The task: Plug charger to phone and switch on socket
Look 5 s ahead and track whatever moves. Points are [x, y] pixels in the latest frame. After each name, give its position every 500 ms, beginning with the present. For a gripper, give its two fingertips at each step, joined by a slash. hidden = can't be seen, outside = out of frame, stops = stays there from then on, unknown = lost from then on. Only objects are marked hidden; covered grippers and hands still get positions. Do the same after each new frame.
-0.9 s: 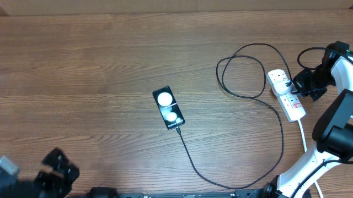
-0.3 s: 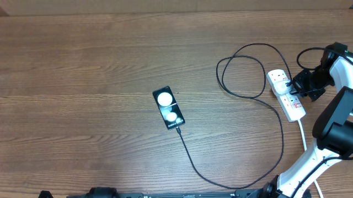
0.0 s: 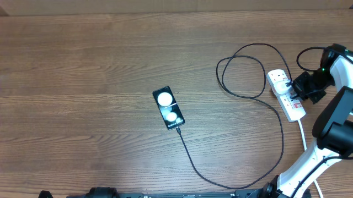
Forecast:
robot's left gripper: outside/[46, 191] outside outside outside outside [51, 129]/[68, 115] [74, 123]/[93, 109] [74, 125]/[98, 112] [72, 126]/[96, 113] stops
robot's right gripper: [293, 98]/[293, 98] [342, 33]/[342, 33] outside outside [351, 155]/outside outside outside outside outside outside outside

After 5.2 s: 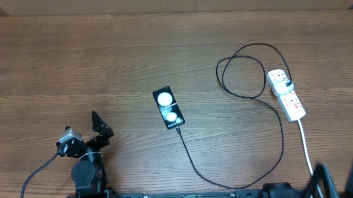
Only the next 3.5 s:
robot's right gripper: [321, 157]/outside [272, 106]/[301, 108] [260, 106]/[286, 108] [258, 107]/[283, 109] stops

